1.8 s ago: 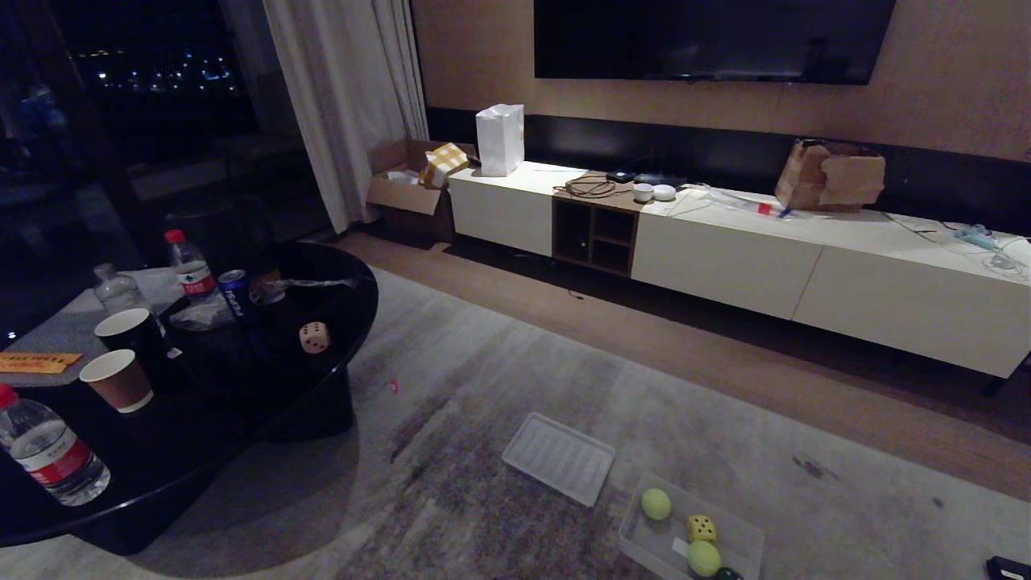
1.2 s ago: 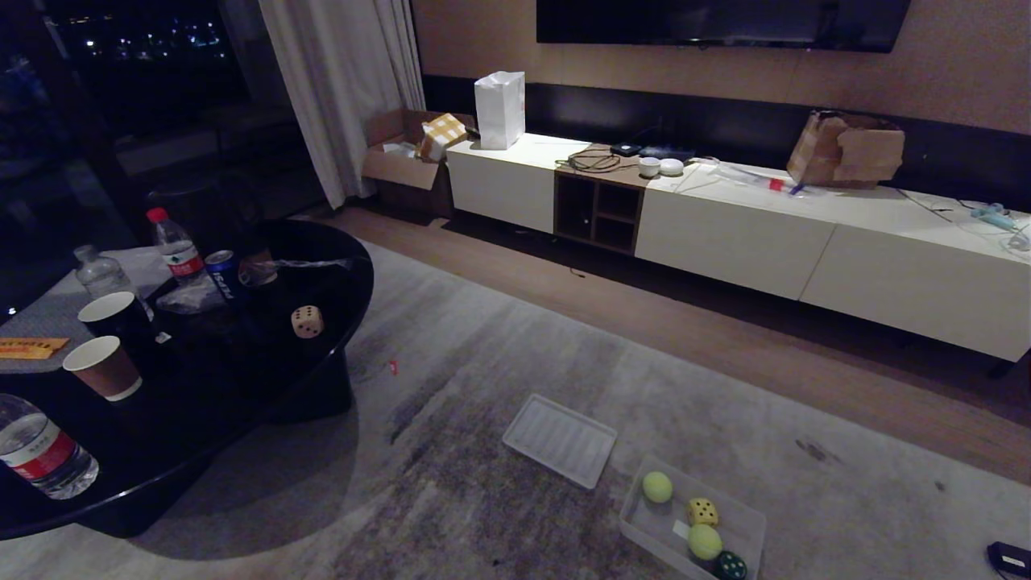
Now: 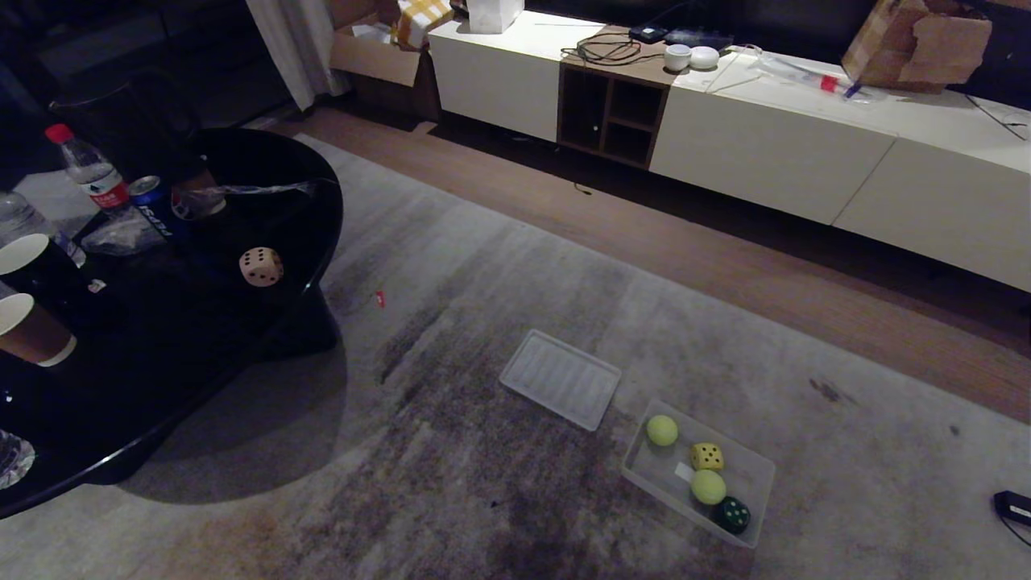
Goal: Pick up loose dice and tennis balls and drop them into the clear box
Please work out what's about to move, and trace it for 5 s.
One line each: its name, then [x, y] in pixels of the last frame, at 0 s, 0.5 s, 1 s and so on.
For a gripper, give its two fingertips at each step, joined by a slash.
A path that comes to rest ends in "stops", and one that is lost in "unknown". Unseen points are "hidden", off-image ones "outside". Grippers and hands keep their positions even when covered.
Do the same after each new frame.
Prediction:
robot's right gripper: outside outside outside outside outside outside outside outside outside outside [944, 420]/[993, 433]

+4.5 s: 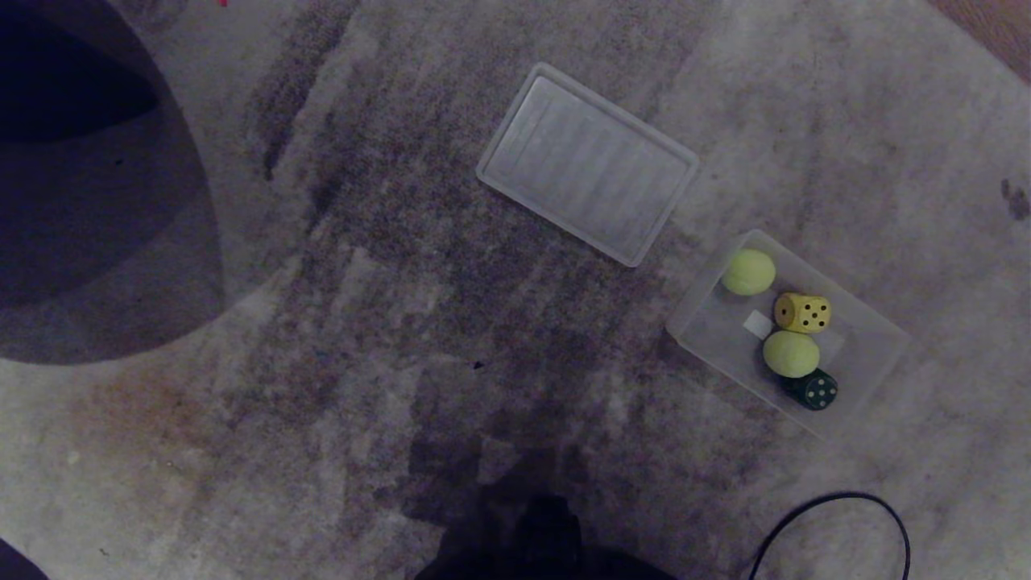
red die: hidden hidden hidden [711, 327] [720, 340] [720, 340] [720, 340] [720, 340] [719, 340] [712, 345] [699, 360]
robot's right gripper: outside [930, 412]/[979, 425] [785, 318]/[816, 336] [729, 322]/[765, 348] [776, 374]/[827, 398] [933, 486]/[937, 487] outside outside stops

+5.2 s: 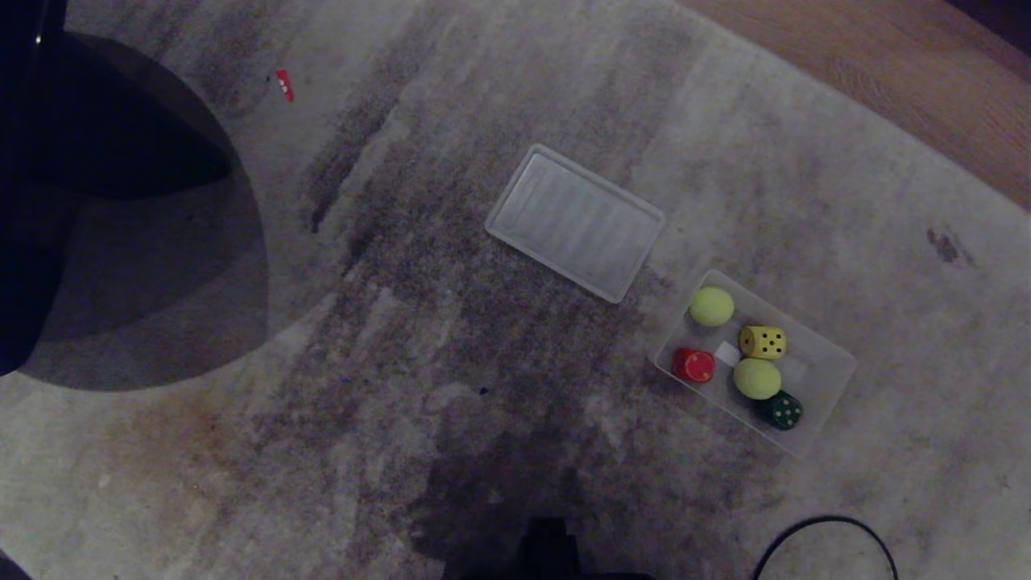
red die: [694, 366] [682, 381] [675, 398] [669, 416] [664, 435] [661, 455] [658, 476] [656, 498] [659, 512] [663, 523] [733, 561]

